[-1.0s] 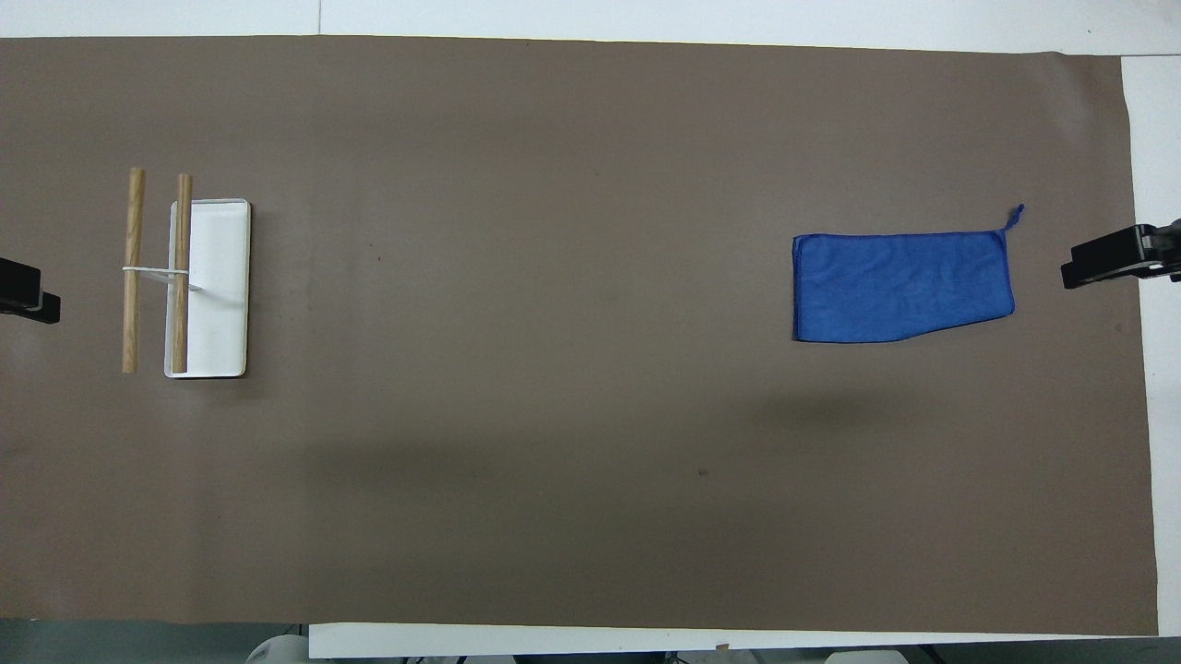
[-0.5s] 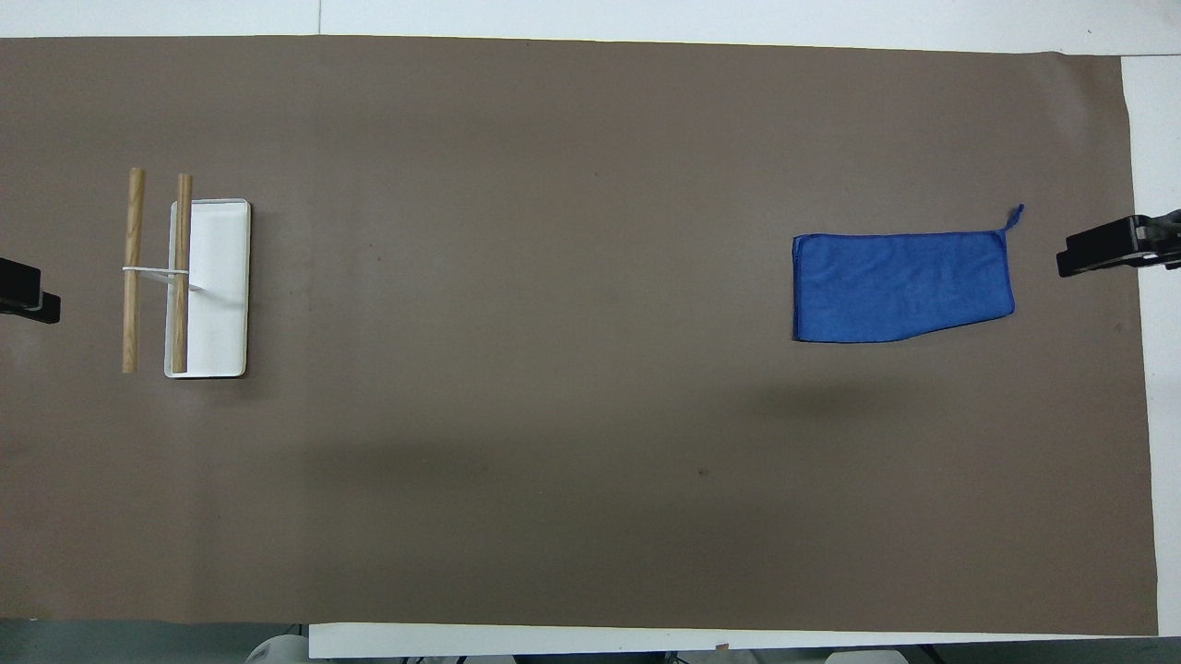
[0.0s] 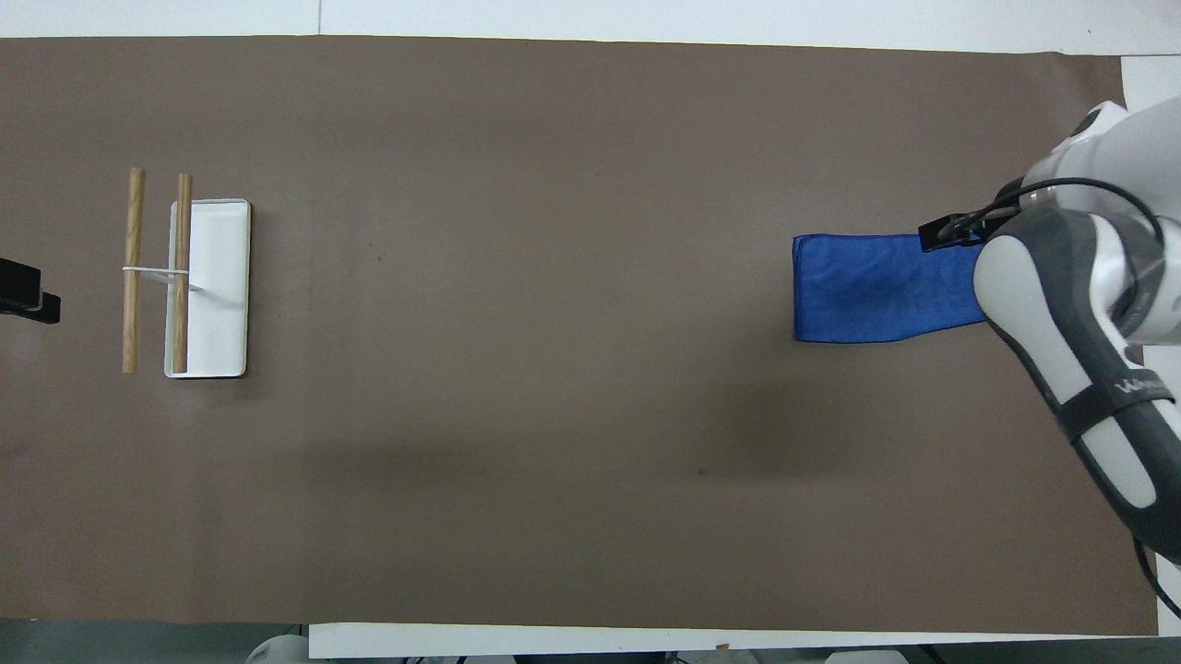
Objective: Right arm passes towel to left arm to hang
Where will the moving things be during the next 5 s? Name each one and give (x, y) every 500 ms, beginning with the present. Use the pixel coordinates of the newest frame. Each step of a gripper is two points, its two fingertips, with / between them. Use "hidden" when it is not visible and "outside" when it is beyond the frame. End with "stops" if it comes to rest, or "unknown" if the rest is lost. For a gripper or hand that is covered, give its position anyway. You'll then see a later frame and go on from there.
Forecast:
blue towel: (902, 284) (902, 284) (902, 284) (901, 284) (891, 288) (830, 301) (657, 322) (515, 315) (492, 325) stops
robot's left gripper: (44, 310)/outside (44, 310)/outside (44, 310)/outside (44, 310)/outside (44, 310)/outside (107, 263)/(21, 328) (307, 249)/(285, 341) (391, 279)/(398, 369) (402, 254)/(423, 336) (425, 267)/(436, 307) (435, 288)/(436, 290)
robot's right gripper: (1008, 234)/(933, 244) (961, 269)/(899, 281) (957, 274)/(898, 286) (945, 276)/(901, 285) (921, 291)/(917, 291) (848, 296)/(842, 295) (665, 301)/(660, 297) (527, 286)/(524, 279) (510, 294)/(507, 288) stops

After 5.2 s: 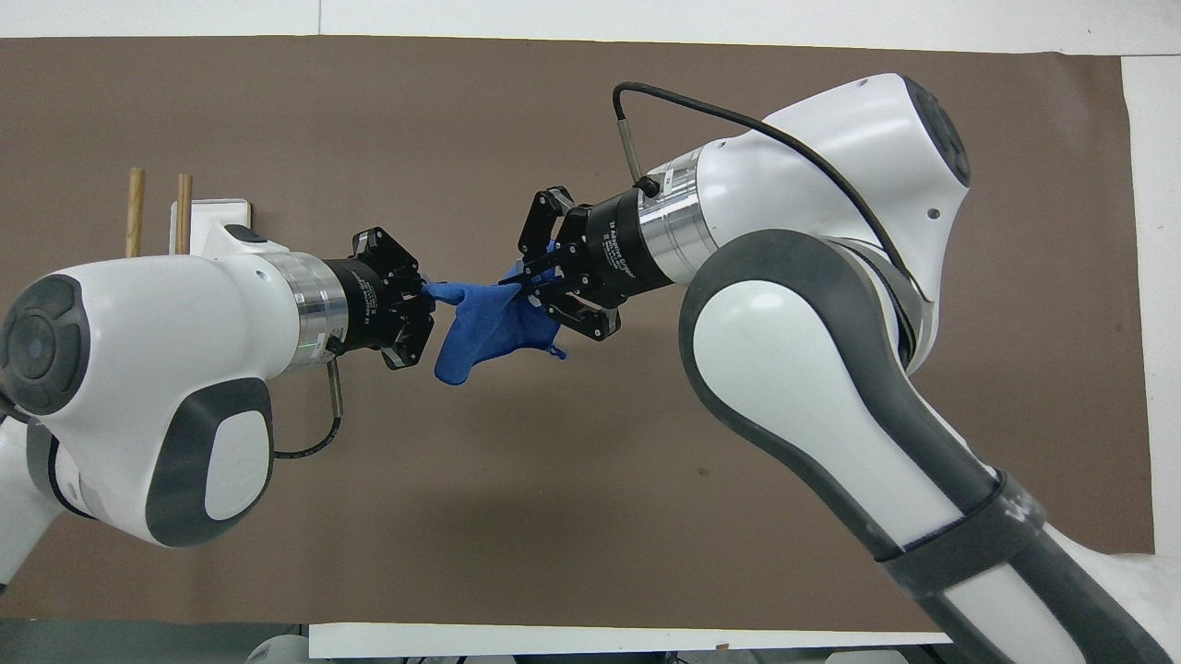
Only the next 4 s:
blue towel: (491, 325) (452, 318) (344, 273) (237, 261) (163, 225) (138, 215) (160, 235) (168, 255) (179, 255)
robot's left gripper: (435, 288)/(436, 290) (418, 279)/(418, 281) (295, 251)/(295, 253) (153, 230)/(153, 231) (48, 171)/(48, 173) (5, 185)/(5, 187) (55, 258)/(54, 260) (30, 261)/(22, 291) outside
robot's right gripper: (509, 295)/(506, 288) (561, 310)/(524, 253) (857, 239)/(777, 233) (1116, 229)/(1025, 228) (1179, 236)/(1077, 243) (1172, 247)/(1070, 253) stops

